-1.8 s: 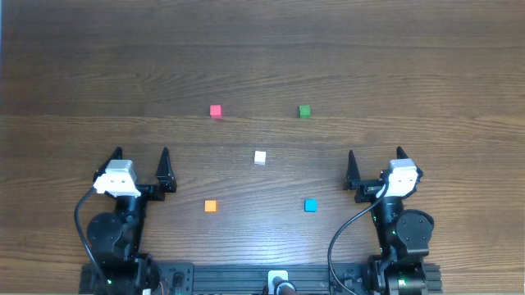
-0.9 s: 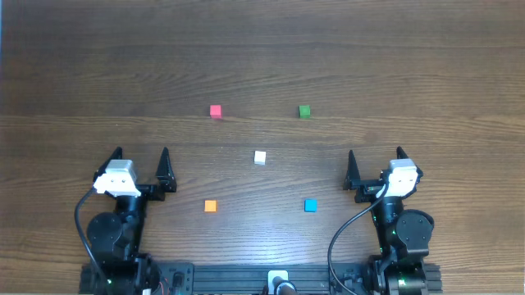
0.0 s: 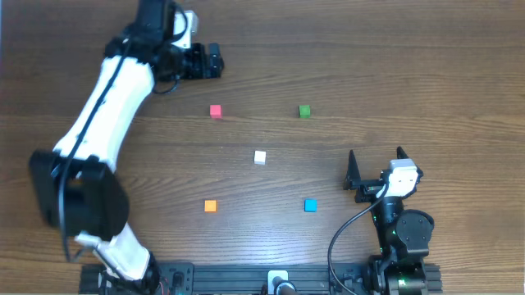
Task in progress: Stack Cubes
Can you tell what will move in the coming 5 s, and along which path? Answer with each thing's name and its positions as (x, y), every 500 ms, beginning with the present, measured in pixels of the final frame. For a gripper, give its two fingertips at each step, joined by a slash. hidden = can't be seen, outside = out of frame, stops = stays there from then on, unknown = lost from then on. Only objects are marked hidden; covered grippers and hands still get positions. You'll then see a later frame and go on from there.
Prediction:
pink cube: (216, 111) (216, 111) (216, 111) (216, 111) (216, 111) (236, 116) hidden hidden hidden hidden hidden
robot's left gripper: (187, 67)/(223, 63) (203, 105)/(239, 105) (199, 109)/(233, 109) (205, 112)/(226, 110) (210, 111)/(221, 111) (220, 113)/(228, 112) (268, 136)/(277, 136) (261, 154)/(269, 153) (253, 152)/(262, 152) stops

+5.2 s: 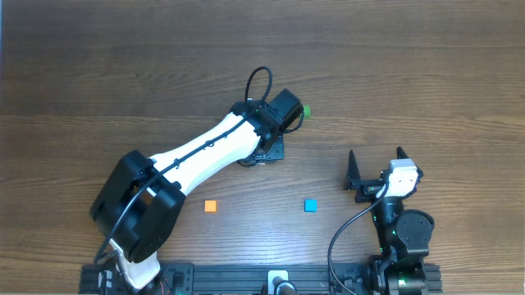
robot's left gripper: (256, 152)/(265, 151) (257, 152)/(265, 152) (256, 153)/(265, 152) (256, 154)/(265, 153) (246, 155)/(274, 153) (235, 140)/(275, 135) (199, 191)/(239, 187) (195, 208)/(232, 202) (195, 210)/(230, 204) (199, 205)/(222, 202) (205, 204)/(217, 203)

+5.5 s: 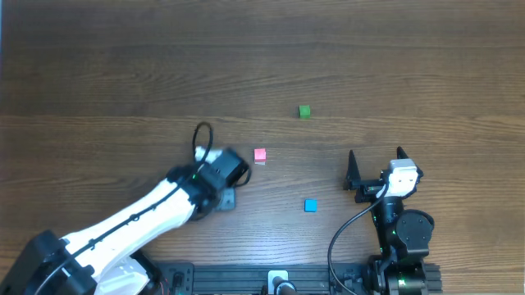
robot's left gripper: (211, 195)/(220, 194) (245, 149)/(254, 148) (252, 150)/(261, 149) (255, 151)/(264, 150) (256, 151)/(265, 151) (256, 151)/(265, 150) (249, 152)/(271, 150) (229, 124)/(269, 116) (123, 37)/(172, 26) (103, 130)/(147, 126) (116, 145)/(160, 145)

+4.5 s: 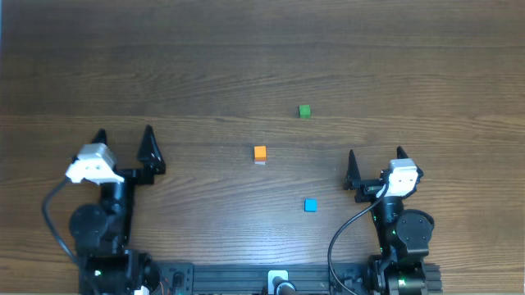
robot's left gripper: (103, 130)/(147, 126) (116, 145)/(160, 145) stops
robot's right gripper: (353, 152)/(396, 149) (353, 152)/(396, 149) (353, 152)/(396, 149) (353, 152)/(396, 149) (360, 146)/(404, 145) (346, 93)/(396, 84) (280, 109)/(316, 106) (282, 105)/(318, 105) (290, 112)/(325, 110) (294, 115)/(315, 113) (299, 114)/(309, 113)

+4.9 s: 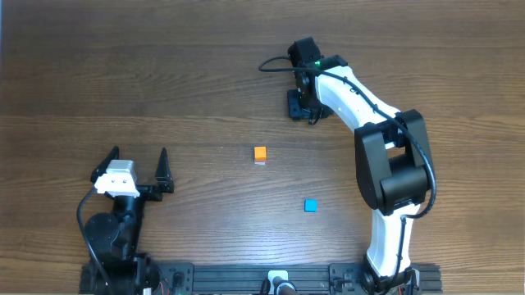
robot's right gripper: (298, 114)/(310, 113) (304, 112)/(304, 112) (287, 121)/(289, 121) (261, 148)/(264, 147) (255, 157)/(259, 156) (258, 152)/(262, 152) (258, 152)/(262, 151) (258, 150)/(262, 150) (258, 150)/(263, 150) (241, 152)/(280, 150) (245, 150)/(284, 147)

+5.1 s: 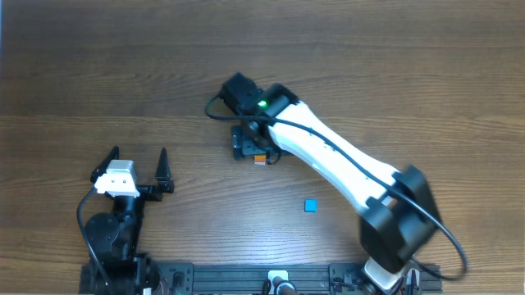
robot's right gripper: (247, 149)/(288, 146) (283, 167)/(328, 164) (292, 199)/(331, 197) (297, 209)/(329, 211) (297, 206)/(319, 207) (298, 207)/(317, 207) (303, 207)/(313, 207) (306, 203)/(312, 203) (283, 147)/(290, 147) (261, 147)/(267, 146) (258, 146)/(264, 145)

